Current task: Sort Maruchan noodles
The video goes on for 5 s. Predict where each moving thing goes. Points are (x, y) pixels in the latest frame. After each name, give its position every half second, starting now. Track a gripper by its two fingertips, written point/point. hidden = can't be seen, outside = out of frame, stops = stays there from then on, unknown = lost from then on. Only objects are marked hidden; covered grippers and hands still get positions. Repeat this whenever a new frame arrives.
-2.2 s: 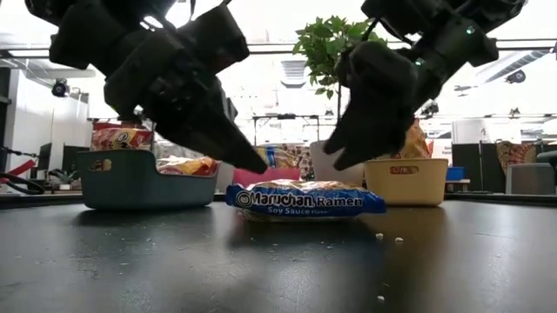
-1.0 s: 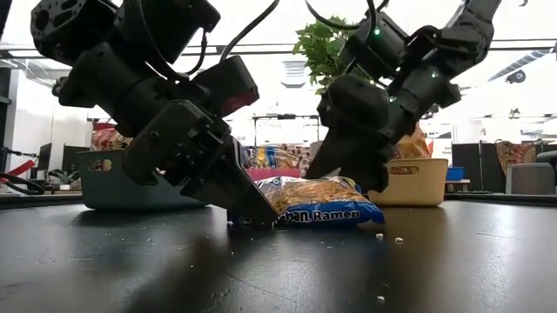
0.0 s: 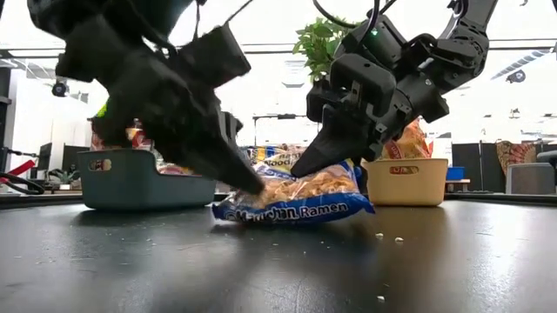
blue Maruchan soy sauce ramen packet: (294, 190) (280, 145) (267, 112) (268, 134) (268, 157) (266, 161) (266, 163) (268, 163) (267, 165) stops
left gripper: (259, 193)/(264, 187) (205, 87)/(210, 81) (148, 40)/(155, 34) (130, 42)/(138, 37) (130, 45)/(138, 40) (131, 49)/(139, 43) (133, 52)/(140, 45) (133, 52)/(141, 45) (133, 52)/(141, 45) (133, 54)/(141, 47) (131, 63)/(140, 57)
right gripper: (292, 174)/(312, 185) (282, 127)/(297, 136) (269, 102)/(281, 109) (267, 128)/(276, 133) (264, 154)/(273, 158) (263, 162)/(273, 166) (261, 157)/(269, 160) (255, 143)/(260, 144) (251, 146)/(257, 149) (254, 145)/(261, 147) (260, 104)/(264, 104)

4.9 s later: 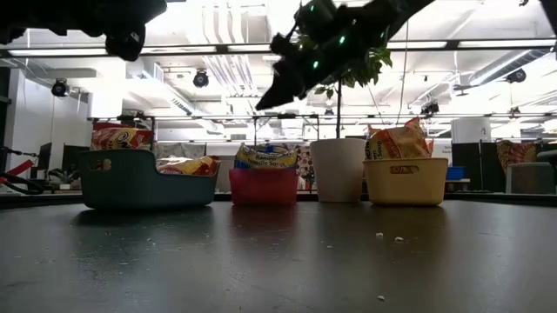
orange Maruchan chicken ramen packet: hidden hidden hidden hidden hidden hidden (5, 184) (126, 172) (222, 182) (228, 187) (234, 189)
left gripper: (131, 60)/(139, 54) (132, 73)/(143, 67) outside outside outside outside outside (127, 155)/(132, 146) (213, 172)/(218, 163) (216, 181)/(229, 170) (202, 173)/(225, 164)
right gripper: (256, 109)/(260, 108) (274, 86)/(278, 88) (290, 77)/(294, 78) (293, 57)/(297, 60) (299, 47)/(302, 50) (300, 46)/(304, 49) (300, 46)/(304, 49) (305, 56)/(308, 58) (321, 81)/(326, 83) (340, 113)/(344, 116) (343, 120)/(349, 123)

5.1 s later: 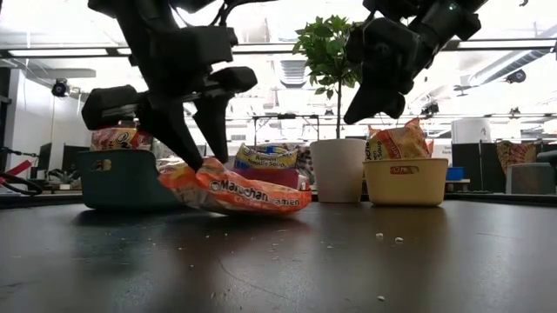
orange Maruchan chicken ramen packet: (235, 189) (234, 189) (234, 189) (233, 190) (233, 190) (233, 190) (254, 189) (274, 188) (291, 187) stops
left gripper: (198, 170)/(224, 163) (203, 169)/(222, 161) (212, 169)/(226, 163) (230, 167)/(240, 163) (253, 165)/(260, 161) (246, 181)/(255, 177) (251, 161)/(259, 158) (256, 141)/(264, 138) (257, 131)/(264, 128) (243, 163)/(251, 158) (252, 165)/(260, 160)
right gripper: (344, 121)/(349, 123) (344, 121)/(349, 123) (343, 121)/(348, 123) (343, 121)/(348, 123) (344, 121)/(349, 123) (344, 121)/(349, 123) (345, 121)/(350, 124) (346, 122)/(350, 125) (345, 120)/(350, 123) (340, 110)/(346, 114) (347, 102)/(353, 106)

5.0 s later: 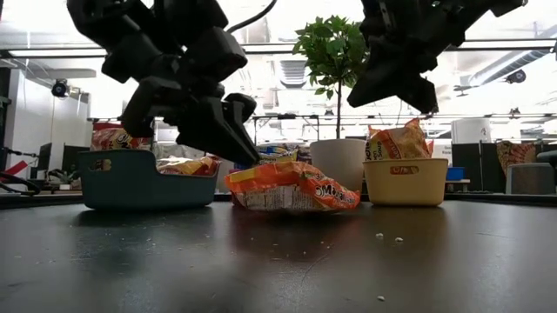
orange Maruchan chicken ramen packet: (291, 187) (291, 187) (291, 191) (292, 197) (288, 194) (285, 189) (287, 181) (291, 171) (310, 103) (368, 90) (406, 105)
left gripper: (252, 165)/(260, 160) (254, 167)/(261, 161) (254, 175)/(262, 169) (248, 190)/(258, 183) (239, 198)/(249, 189) (237, 200)/(247, 191) (241, 183)/(250, 175) (245, 156)/(253, 151) (236, 65)/(241, 59) (233, 39)/(237, 32) (232, 35)/(236, 29)
right gripper: (347, 102)/(353, 106) (352, 122)/(362, 131) (349, 153)/(375, 171) (333, 170)/(369, 194) (296, 166)/(338, 198) (277, 159)/(321, 192) (283, 156)/(320, 182) (292, 151)/(323, 170) (311, 87)/(338, 105) (368, 77)/(390, 87) (405, 92)/(425, 97)

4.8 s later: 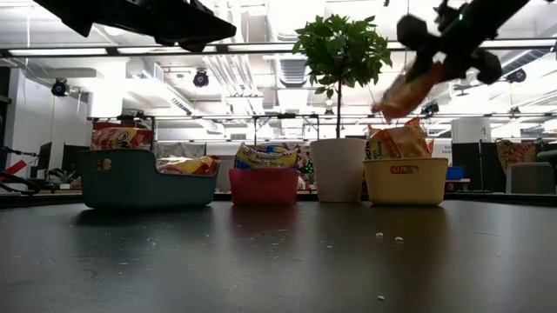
orange Maruchan chicken ramen packet: (407, 92) (405, 124) (406, 145) (406, 151) (407, 154) (409, 160) (409, 167) (408, 167) stops
left gripper: (232, 35)/(236, 29) (232, 35)/(236, 29) (232, 35)/(236, 29) (232, 35)/(236, 29) (232, 35)/(236, 29) (232, 35)/(236, 29) (232, 35)/(236, 29) (228, 32)/(232, 26) (218, 24)/(222, 18) (165, 5)/(170, 2) (137, 19)/(140, 14)
right gripper: (406, 81)/(426, 85) (403, 109)/(423, 115) (400, 130)/(421, 135) (396, 132)/(421, 136) (397, 127)/(420, 130) (405, 135)/(418, 136) (410, 151)/(418, 153) (410, 149)/(417, 150) (409, 133)/(415, 135) (387, 103)/(392, 105) (397, 88)/(400, 91)

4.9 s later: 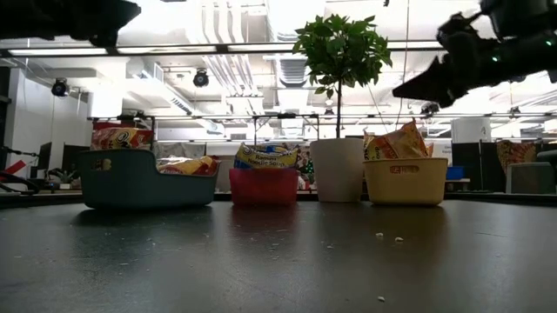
left gripper: (138, 14)/(141, 9) (133, 38)/(136, 33) (137, 59)/(139, 54) (139, 69)/(141, 63) stops
right gripper: (392, 92)/(395, 96) (418, 70)/(420, 74) (435, 54)/(438, 58) (438, 59)/(441, 63) stops

